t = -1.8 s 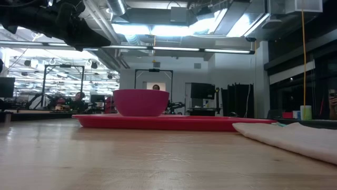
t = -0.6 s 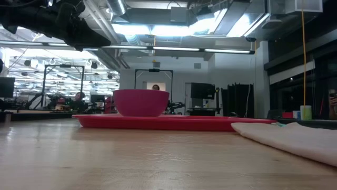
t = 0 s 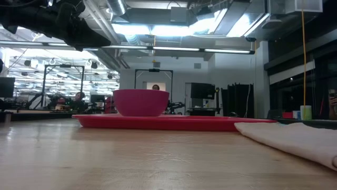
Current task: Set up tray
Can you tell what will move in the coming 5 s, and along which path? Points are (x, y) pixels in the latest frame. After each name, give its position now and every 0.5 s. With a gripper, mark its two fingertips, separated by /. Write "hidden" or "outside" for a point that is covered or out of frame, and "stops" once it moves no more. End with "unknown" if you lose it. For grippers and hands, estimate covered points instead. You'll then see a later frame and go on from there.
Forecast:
beige cloth napkin: (299, 140) (296, 114) (289, 88) (265, 67) (249, 55) (255, 45) (246, 47) (226, 59) (210, 74) (206, 83) (205, 94)
robot's right gripper: outside outside outside/(333, 42) (271, 0)/(269, 1) outside outside (258, 4)/(257, 4) (236, 24)/(236, 23) (217, 39)/(217, 39) (211, 53)/(211, 52) (209, 72)/(209, 72)

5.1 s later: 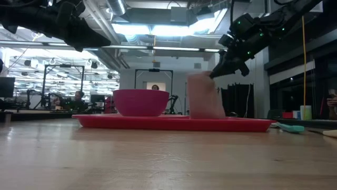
beige cloth napkin: (204, 97) (207, 101) (209, 104) (212, 109) (215, 112) (217, 113) (218, 113) (219, 115) (219, 115) (216, 116) (213, 118)
robot's right gripper: (209, 75)/(208, 75) (213, 83)/(213, 82) (218, 87)/(217, 87) (220, 103)/(219, 103) (224, 106)/(224, 106) (227, 107)/(224, 107) (227, 107)/(224, 107) (228, 107)/(224, 108) (227, 107)/(225, 107) (229, 106)/(224, 108) (224, 84)/(220, 89)

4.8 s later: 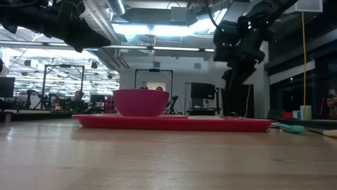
robot's left gripper: (110, 43)/(110, 43) (110, 43)/(110, 43) (100, 30)/(100, 30) (92, 32)/(92, 32) (89, 31)/(89, 30) (92, 38)/(92, 38) (93, 48)/(93, 48) (92, 44)/(92, 44) stops
robot's right gripper: (227, 93)/(223, 98) (223, 80)/(221, 82) (224, 49)/(224, 49) (205, 31)/(205, 31) (205, 43)/(205, 44) (215, 56)/(215, 57) (247, 68)/(247, 68) (253, 70)/(254, 71) (253, 70)/(254, 71) (253, 70)/(253, 71) (261, 74)/(261, 74)

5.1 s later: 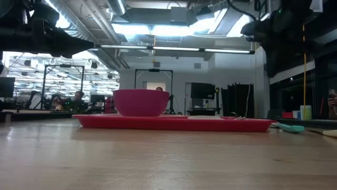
robot's right gripper: (265, 78)/(266, 78) (275, 91)/(276, 91) (276, 90)/(279, 90) (273, 91)/(285, 91) (290, 91)/(307, 91) (335, 85)/outside outside outside outside outside outside

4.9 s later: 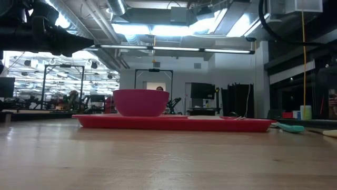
cream-handled knife: (328, 133) (312, 133) (305, 132) stops
orange-handled fork: hidden (333, 129) (331, 104) (321, 72) (311, 61) (290, 61) (262, 65) (234, 69) (221, 79) (217, 93) (213, 107)
robot's right gripper: outside outside outside outside (328, 57)/(333, 58) (298, 64)/(301, 65) (258, 67)/(261, 69) (220, 65)/(224, 67) (212, 75)/(215, 76) (207, 99)/(210, 100) (207, 107)/(211, 108)

